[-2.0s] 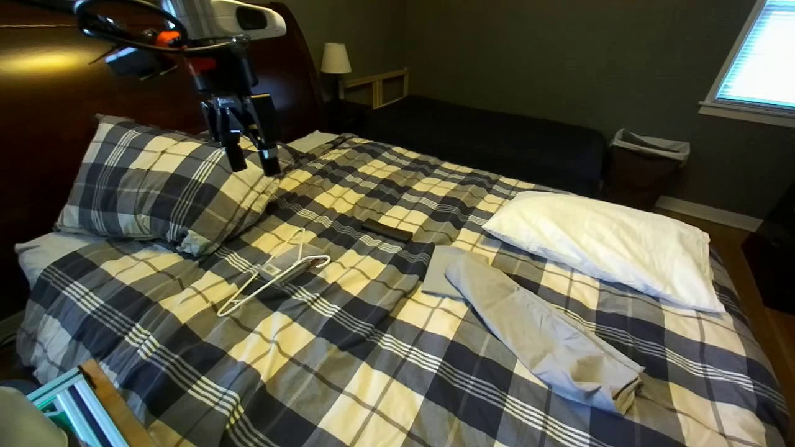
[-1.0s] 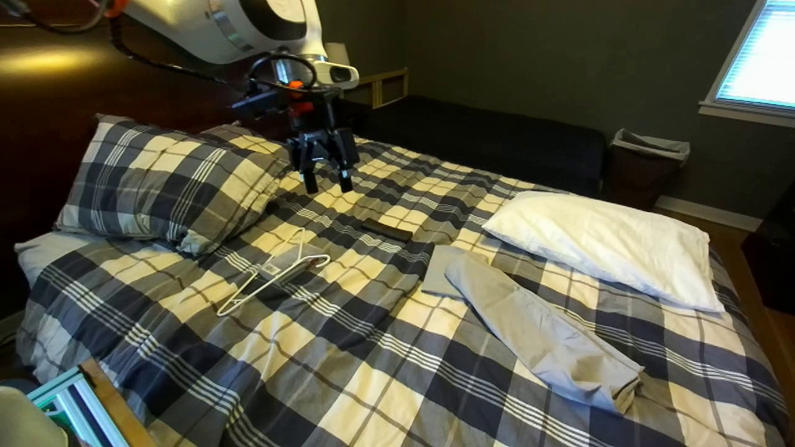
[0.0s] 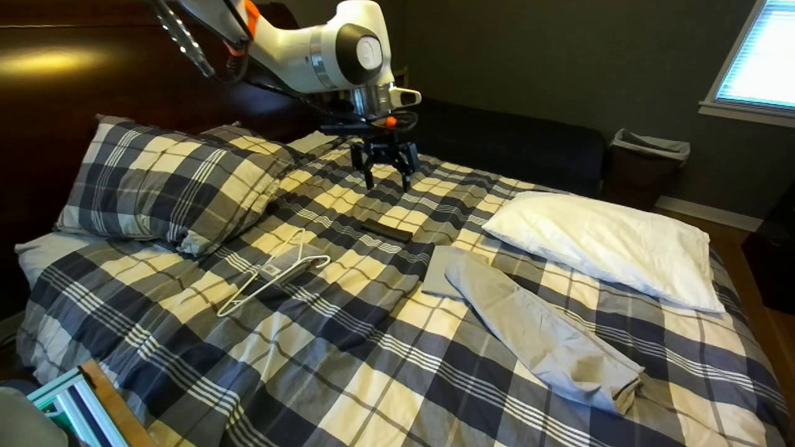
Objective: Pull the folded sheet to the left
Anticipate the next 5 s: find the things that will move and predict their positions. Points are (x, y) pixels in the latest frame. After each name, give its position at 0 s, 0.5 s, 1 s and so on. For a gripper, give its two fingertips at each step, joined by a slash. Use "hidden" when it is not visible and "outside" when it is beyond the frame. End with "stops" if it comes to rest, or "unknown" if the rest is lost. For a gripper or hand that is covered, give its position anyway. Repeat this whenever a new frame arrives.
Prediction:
gripper: (407, 191)/(373, 189) (414, 221)/(383, 215) (423, 249)/(395, 239) (423, 247)/(395, 236) (431, 273)/(403, 264) (437, 276)/(409, 269) (447, 271)/(419, 270) (446, 269)/(418, 269) (453, 260)/(428, 260) stops

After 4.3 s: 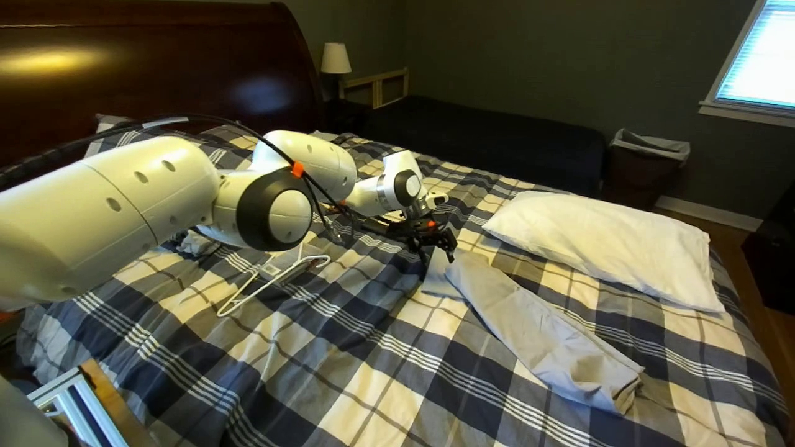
gripper: (452, 261)/(428, 263) (453, 262)/(428, 265) (447, 256)/(424, 262) (445, 259)/(422, 266) (456, 254)/(432, 259) (454, 258)/(430, 264) (449, 263)/(425, 268) (450, 274)/(427, 278) (441, 277)/(433, 278) (430, 276)/(425, 277) (433, 280)/(432, 280)

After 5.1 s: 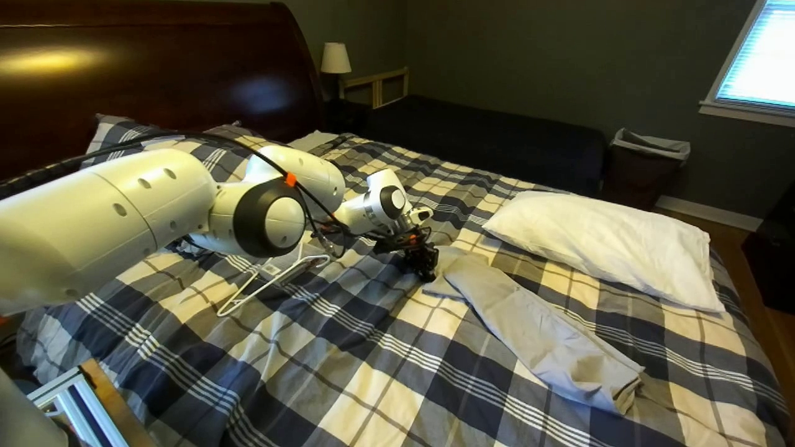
small folded gray sheet: (455, 273) (455, 273) (455, 273) (455, 273) (454, 273) (442, 254) (401, 229) (389, 227) (394, 229) stops
gripper: (434, 280)/(431, 280) (440, 277)/(423, 279) (444, 276)/(422, 279) (445, 283)/(433, 285) (440, 282)/(438, 283) (420, 244)/(418, 244) (379, 222)/(377, 222) (371, 222)/(361, 227) (411, 224)/(387, 231) (415, 224)/(390, 230) (415, 208)/(392, 217)

